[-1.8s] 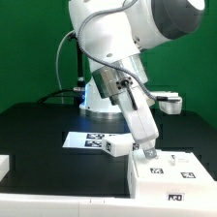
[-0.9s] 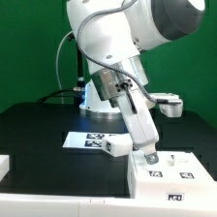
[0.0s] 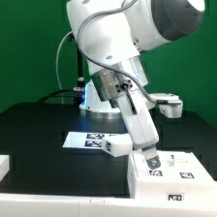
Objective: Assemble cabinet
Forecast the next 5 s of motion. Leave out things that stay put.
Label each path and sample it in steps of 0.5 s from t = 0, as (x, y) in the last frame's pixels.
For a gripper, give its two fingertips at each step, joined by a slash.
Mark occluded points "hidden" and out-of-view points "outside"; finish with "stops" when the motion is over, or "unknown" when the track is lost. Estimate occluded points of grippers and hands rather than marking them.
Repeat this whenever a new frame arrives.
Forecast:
gripper: (148, 154)/(154, 166) (149, 153)/(155, 165) (160, 126)/(169, 137) (157, 125)/(185, 129) (152, 130)/(191, 127) (145, 137)/(189, 131) (140, 136)/(182, 131) (138, 139)/(178, 136) (132, 150)/(173, 149) (128, 159)/(168, 159) (140, 164)/(181, 164)

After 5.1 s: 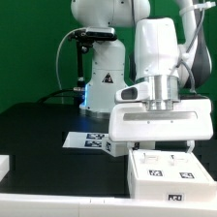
white cabinet body: (168, 177) (168, 177) (168, 176) (169, 172) (170, 166) (171, 160) (171, 157) (159, 159) (154, 160) stops
white cabinet door with handle: (152, 165) (152, 165) (151, 164) (151, 160) (153, 155) (154, 151) (154, 149) (129, 158) (117, 161) stops
white cabinet door with handle: (183, 167) (183, 167) (183, 166) (183, 162) (185, 157) (187, 152) (187, 151) (169, 165) (162, 170) (163, 169) (164, 168)
gripper: (140, 165)/(181, 165) (138, 171)/(178, 170) (148, 171)/(168, 170) (153, 166)/(163, 166) (157, 143)/(168, 142) (158, 126)/(169, 125) (158, 125)/(170, 124) (168, 114)/(179, 113) (164, 123)/(172, 122) (146, 120)/(180, 117) (137, 118)/(180, 115)

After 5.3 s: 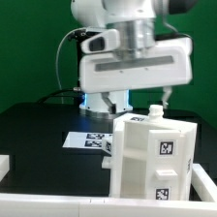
white rectangular cabinet top: (129, 144) (129, 144) (129, 144) (129, 144) (129, 144) (129, 144) hidden hidden hidden (106, 118) (91, 107)
gripper: (117, 114)/(158, 110) (103, 115)/(142, 108) (86, 124)/(118, 122) (81, 127)/(110, 128) (82, 131)/(108, 137) (94, 133)/(118, 141) (98, 137)/(122, 146) (102, 138)/(123, 146) (103, 138)/(121, 145) (79, 110)/(98, 111) (73, 99)/(95, 97)

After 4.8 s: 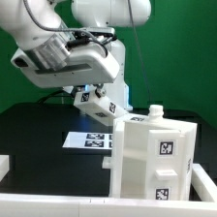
white rectangular cabinet top: (101, 107) (83, 108) (70, 118) (56, 133) (58, 139) (62, 143) stops
gripper: (78, 96)/(99, 95) (60, 85)/(88, 83) (49, 93)/(78, 94) (42, 107)/(69, 110) (43, 113)/(70, 115) (49, 115)/(76, 118) (43, 115)/(81, 118) (41, 108)/(81, 106) (36, 111)/(74, 110) (33, 116)/(71, 116) (38, 127)/(75, 131)

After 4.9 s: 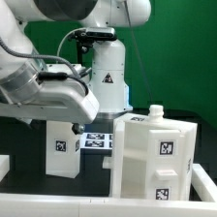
white rectangular cabinet top: (63, 144) (63, 144) (63, 144) (63, 144) (60, 140) (56, 133) (52, 118) (73, 96) (100, 80) (122, 84) (145, 88)
gripper: (38, 128)/(75, 131) (40, 127)/(76, 132) (38, 129)/(75, 137) (43, 130)/(77, 139) (48, 139)/(82, 150) (53, 141)/(76, 148) (43, 117)/(69, 121) (52, 86)/(81, 87) (86, 85)/(119, 86) (107, 91)/(143, 92) (131, 96)/(167, 96)

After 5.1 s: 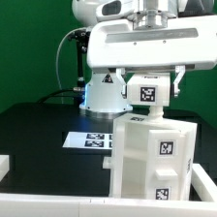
white cabinet body: (153, 160) (153, 160) (153, 160) (153, 160) (151, 160) (150, 160) (149, 160) (148, 159) (147, 159) (150, 160) (161, 162)
white cabinet door with handle: (116, 161) (116, 161) (116, 161) (116, 161) (117, 162) (117, 162) (116, 162) (114, 162) (113, 162) (116, 162) (125, 164)
white cabinet door with handle: (164, 168) (164, 168) (164, 168) (164, 168) (164, 168) (163, 169) (163, 168) (162, 168) (161, 168) (163, 168) (174, 171)
white rectangular cabinet top: (149, 89) (159, 96) (162, 99) (159, 102) (157, 105) (157, 105) (155, 105) (151, 105) (149, 106) (152, 106) (165, 107)
gripper: (131, 97)/(167, 96) (144, 104)/(180, 104) (143, 107)/(179, 107) (139, 109)/(174, 109) (135, 113)/(170, 114) (130, 113)/(176, 114) (127, 104)/(178, 105) (124, 109)/(175, 112) (133, 110)/(167, 112) (139, 110)/(168, 114) (156, 112)/(172, 116)

